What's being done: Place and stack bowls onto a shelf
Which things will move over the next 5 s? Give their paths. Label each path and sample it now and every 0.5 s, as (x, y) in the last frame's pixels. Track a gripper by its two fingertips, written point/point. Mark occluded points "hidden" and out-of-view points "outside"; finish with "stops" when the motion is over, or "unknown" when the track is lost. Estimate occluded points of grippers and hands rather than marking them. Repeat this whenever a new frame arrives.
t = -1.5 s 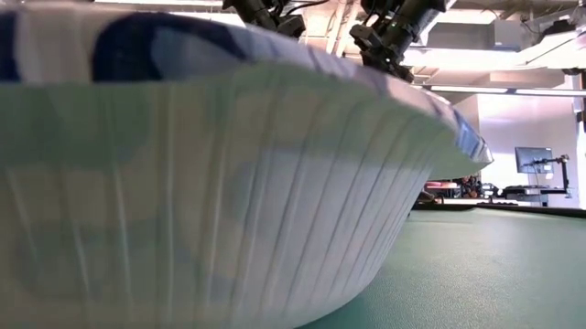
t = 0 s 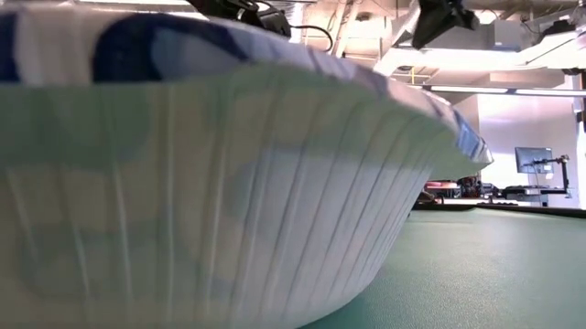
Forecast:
blue patterned paper bowl: (211, 160) (211, 160) (211, 160) (211, 160) (211, 160) (211, 160) (205, 157) (215, 136) (253, 114) (279, 126) (288, 109)
robot's left gripper: (280, 123)/(287, 118) (304, 122)/(311, 117) (286, 117)/(293, 113) (236, 94)/(243, 91) (178, 86)/(188, 77) (189, 52)/(189, 35) (153, 27)/(140, 5) (118, 30)/(98, 7) (111, 65)/(94, 45) (196, 67)/(199, 53) (255, 36)/(261, 22)
robot's right gripper: (413, 48)/(416, 50) (426, 40)/(429, 42) (421, 45)/(424, 47) (402, 58)/(403, 61) (377, 59)/(377, 68) (349, 95)/(358, 132) (320, 175)/(342, 222) (257, 214)/(273, 238) (283, 127)/(283, 128) (320, 123)/(321, 123) (317, 85)/(318, 85)

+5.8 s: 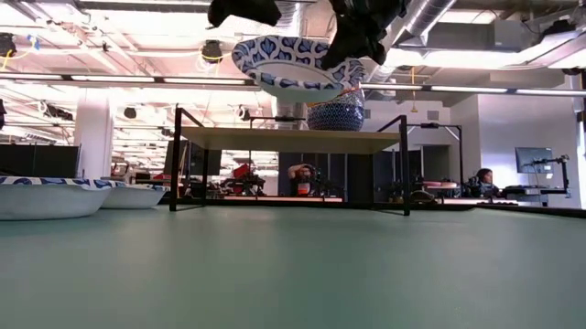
blue patterned paper bowl: (298, 69) (283, 58) (255, 61) (240, 101) (244, 110) (248, 117) stops
robot's left gripper: (276, 22)/(280, 17) (277, 55)/(280, 51) (253, 54)/(253, 54) (235, 94)/(235, 94) (233, 105)/(240, 102) (223, 47)/(229, 41) (190, 43)/(195, 32) (104, 16)/outside (15, 104)/outside outside (34, 160)/(16, 158)
robot's right gripper: (323, 68)/(324, 68) (314, 60)/(315, 60) (314, 12)/(318, 20) (329, 10)/(335, 21) (331, 20)/(338, 31) (319, 55)/(327, 65) (292, 93)/(300, 105) (210, 92)/(223, 116) (146, 126)/(169, 165) (153, 147)/(178, 184) (150, 132)/(171, 169)

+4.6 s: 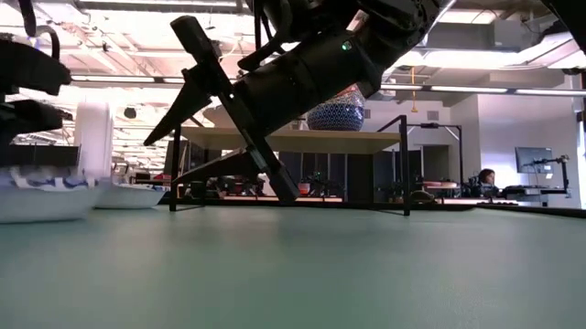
blue patterned paper bowl: (41, 196) (38, 198) (33, 197) (35, 198) (66, 199) (66, 199) (66, 199) (76, 199) (75, 192) (147, 90) (263, 57)
robot's left gripper: outside (46, 159)/(32, 157) (62, 111)/(55, 108) (64, 195)/(59, 195) (95, 148)/(89, 146) (82, 171)/(79, 171) (91, 205)/(87, 205) (108, 217)/(102, 217) (124, 175)/(118, 174) (158, 2)/(158, 2) (172, 20)/(172, 20)
robot's right gripper: (151, 145)/(176, 183) (156, 137)/(177, 173) (164, 156)/(188, 189) (163, 157)/(188, 191) (165, 159)/(190, 192) (169, 159)/(192, 190) (176, 162)/(198, 187) (169, 167)/(195, 195) (176, 175)/(185, 185) (198, 65)/(198, 65) (306, 41)/(306, 41)

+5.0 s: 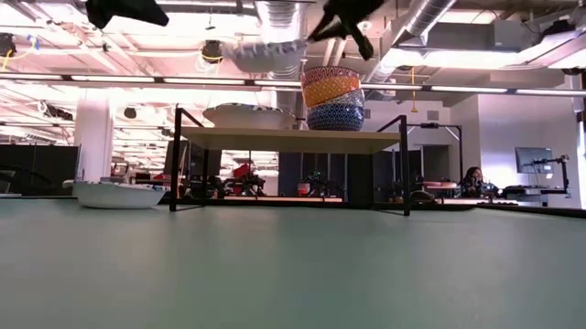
blue patterned paper bowl: (264, 56) (256, 75) (259, 103) (256, 106) (254, 106) (251, 107) (247, 110) stops
robot's left gripper: (171, 17)/(171, 17) (187, 52)/(187, 52) (204, 39)/(204, 39) (226, 45)/(226, 45) (260, 100)/(260, 100) (248, 133)/(248, 133) (244, 103)/(244, 103) (174, 114)/(181, 114) (132, 150)/(150, 153) (130, 164)/(152, 167) (134, 181)/(155, 180)
robot's right gripper: (305, 38)/(305, 38) (294, 60)/(295, 63) (291, 46)/(296, 58) outside/(312, 20) outside/(351, 11) (350, 15)/(358, 29) (355, 25)/(363, 37) (354, 34)/(362, 47) (351, 29)/(359, 43) stops

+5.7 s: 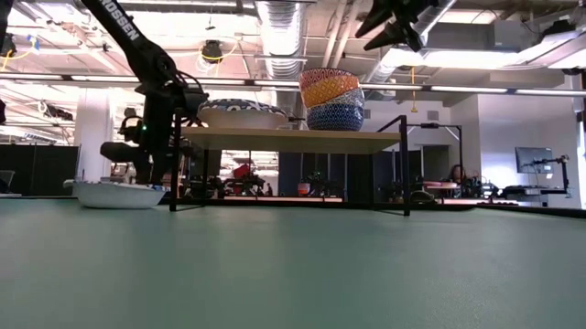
blue patterned paper bowl: (118, 195) (119, 191) (137, 150) (198, 85) (231, 69) (238, 82) (251, 94) (251, 94) (239, 111) stops
robot's left gripper: (144, 187)/(152, 186) (146, 188)/(147, 188) (151, 131)/(151, 131) (217, 48)/(217, 48) (234, 48)/(234, 48) (235, 70)/(235, 70) (230, 86)/(222, 87) (276, 30)/(272, 25) (260, 90)/(258, 89) (239, 55)/(238, 50) (150, 15)/(142, 1)
robot's right gripper: (355, 36)/(363, 49) (358, 40)/(366, 52) (358, 43)/(366, 54) (350, 35)/(357, 47) (348, 30)/(354, 44) (347, 30)/(355, 45) (346, 27)/(354, 43) (347, 32)/(355, 47) (346, 31)/(355, 46) (344, 35)/(353, 49) (306, 10)/(314, 31)

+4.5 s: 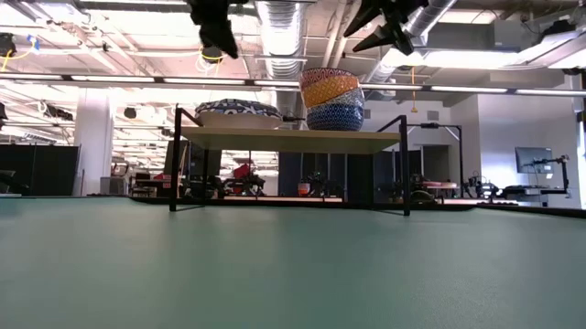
blue patterned paper bowl: hidden hidden hidden hidden hidden hidden (62, 138) (100, 52) (222, 35) (259, 47) (253, 64)
robot's left gripper: (239, 55)/(238, 50) (150, 15)/(142, 1) outside outside outside outside (110, 70)/(110, 70) (140, 21)/(136, 16) outside (180, 4)/(186, 3) (205, 35)/(213, 38)
robot's right gripper: (344, 35)/(353, 49) (306, 10)/(314, 31) outside/(225, 3) (135, 43)/(155, 86) (134, 33)/(159, 84) (132, 32)/(156, 81) (124, 35)/(155, 90) (175, 55)/(176, 56) (274, 28)/(274, 29) (297, 56)/(297, 56) (282, 69)/(283, 70)

